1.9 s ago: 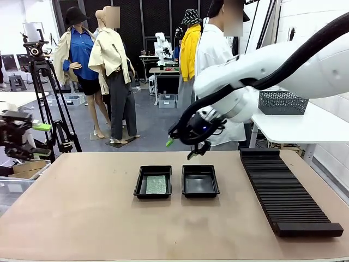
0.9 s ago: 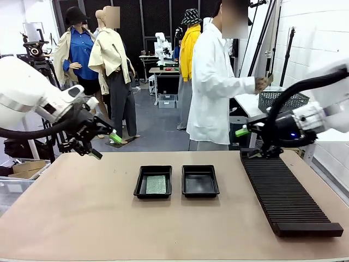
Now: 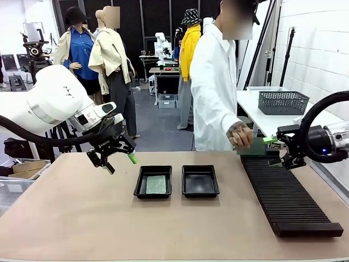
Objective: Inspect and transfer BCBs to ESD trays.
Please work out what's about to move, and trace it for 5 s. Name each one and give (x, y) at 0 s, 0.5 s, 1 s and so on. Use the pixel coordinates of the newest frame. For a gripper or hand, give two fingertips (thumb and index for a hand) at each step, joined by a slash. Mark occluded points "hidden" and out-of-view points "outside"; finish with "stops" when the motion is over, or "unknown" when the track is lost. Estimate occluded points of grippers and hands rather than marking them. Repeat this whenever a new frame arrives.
green circuit board: (251, 146) (270, 165) (275, 170) stops
hand on the right: (252, 139)/(249, 147) (271, 156)/(270, 164) (275, 160)/(278, 168) (276, 160)/(283, 169) (267, 139)/(275, 143) (254, 126)/(260, 128) (244, 130)/(246, 133) (233, 133)/(232, 138) (242, 124)/(239, 129) (279, 86)/(278, 91) (286, 101)/(288, 105)
robot's right gripper: (269, 163)/(264, 142) (287, 195)/(277, 172) (308, 199)/(297, 173) (308, 200)/(298, 174) (308, 200)/(298, 174) (308, 200)/(298, 174) (304, 180)/(295, 155) (296, 160)/(289, 136) (293, 157)/(290, 134) stops

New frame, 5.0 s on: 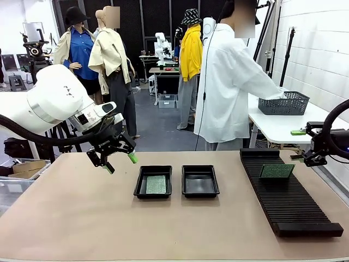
black plastic tray: (153, 182) (153, 182) (153, 182) (153, 182) (153, 182) (153, 182) (154, 182) (155, 182) (155, 182) (151, 181) (138, 181)
green circuit board: (156, 185) (156, 185) (156, 185) (156, 185) (156, 185) (156, 185) (156, 185) (158, 185) (158, 185) (155, 184) (141, 184)
hand on the right: (286, 101)/(288, 105) (287, 101)/(290, 105) (289, 89)/(290, 93) (291, 75)/(290, 79) (293, 69)/(293, 73) (293, 70)/(295, 73) (294, 70)/(297, 72) (292, 72)/(295, 74) (292, 72)/(295, 75) (292, 68)/(297, 70) (292, 65)/(297, 68)
robot's left gripper: (135, 162)/(114, 172) (135, 163)/(114, 172) (138, 169)/(118, 177) (143, 174)/(124, 180) (147, 173)/(128, 178) (147, 176)/(132, 181) (145, 181)/(138, 183) (142, 181)/(142, 181) (142, 181)/(142, 182) (140, 181)/(140, 181) (123, 179)/(122, 180)

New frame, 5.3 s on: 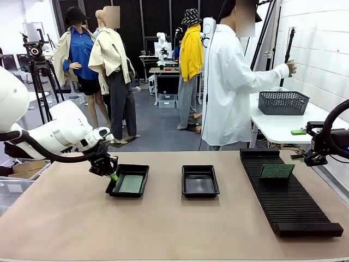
black plastic tray: (128, 181) (112, 180) (100, 183) (80, 183) (66, 182) (52, 182) (41, 184) (40, 186) stops
green circuit board: (131, 184) (116, 183) (104, 186) (85, 187) (71, 185) (58, 186) (47, 188) (45, 189) stops
hand on the left: outside outside (281, 68)/(284, 70) (280, 65)/(281, 69) outside outside (259, 74)/(258, 79) outside outside outside outside
hand on the right: (293, 64)/(296, 67) (296, 65)/(299, 67) (296, 66)/(299, 68) (287, 70)/(290, 73) (289, 79)/(289, 83) (285, 85)/(283, 91) (270, 93)/(268, 99) (244, 116)/(242, 121) (220, 136)/(218, 140) (225, 136)/(223, 141) (228, 136)/(226, 141)
robot's left gripper: (116, 180)/(115, 180) (100, 179)/(99, 180) (87, 182)/(86, 182) (68, 182)/(68, 182) (53, 181)/(53, 181) (38, 181)/(38, 182) (26, 183)/(26, 184) (27, 185)/(26, 185) (30, 179)/(21, 183) (30, 167)/(12, 174) (30, 163)/(10, 170)

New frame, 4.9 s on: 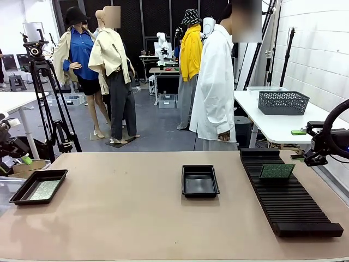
hand on the right: (229, 136)/(226, 141) (229, 135)/(227, 140) (239, 135)/(236, 139) (239, 136)/(237, 140) stops
robot's left gripper: (29, 163)/(10, 170) (31, 163)/(11, 170) (31, 163)/(11, 170) (31, 163)/(11, 170) (31, 163)/(11, 170) (31, 163)/(11, 170) (35, 149)/(23, 160) (39, 137)/(34, 154) (38, 137)/(40, 155) (37, 141)/(39, 160) (37, 141)/(40, 160)

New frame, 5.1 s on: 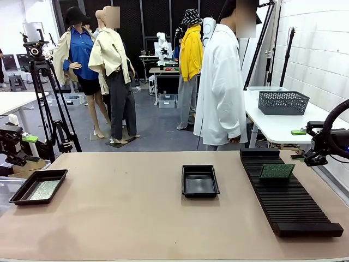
robot's right gripper: (292, 157)/(292, 134) (292, 157)/(292, 134) (292, 156)/(292, 133) (283, 147)/(273, 131) (286, 143)/(272, 140) (289, 143)/(284, 149) (285, 147)/(289, 156) (281, 150)/(288, 162) (278, 151)/(286, 165) (277, 154)/(284, 168) (275, 154)/(281, 169)

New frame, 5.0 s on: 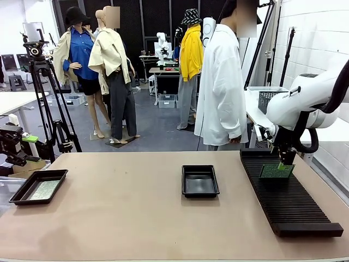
green circuit board: (277, 171) (277, 171) (277, 170) (276, 170) (275, 169) (275, 168) (275, 168) (275, 169) (275, 169) (274, 167) (273, 165)
robot's right gripper: (275, 154)/(281, 169) (274, 159)/(280, 173) (275, 158)/(281, 171) (275, 156)/(280, 168) (276, 162)/(279, 168) (277, 165)/(279, 168) (278, 166)/(280, 169) (279, 167)/(279, 167) (279, 167)/(279, 167) (279, 167)/(279, 167) (277, 163)/(277, 163)

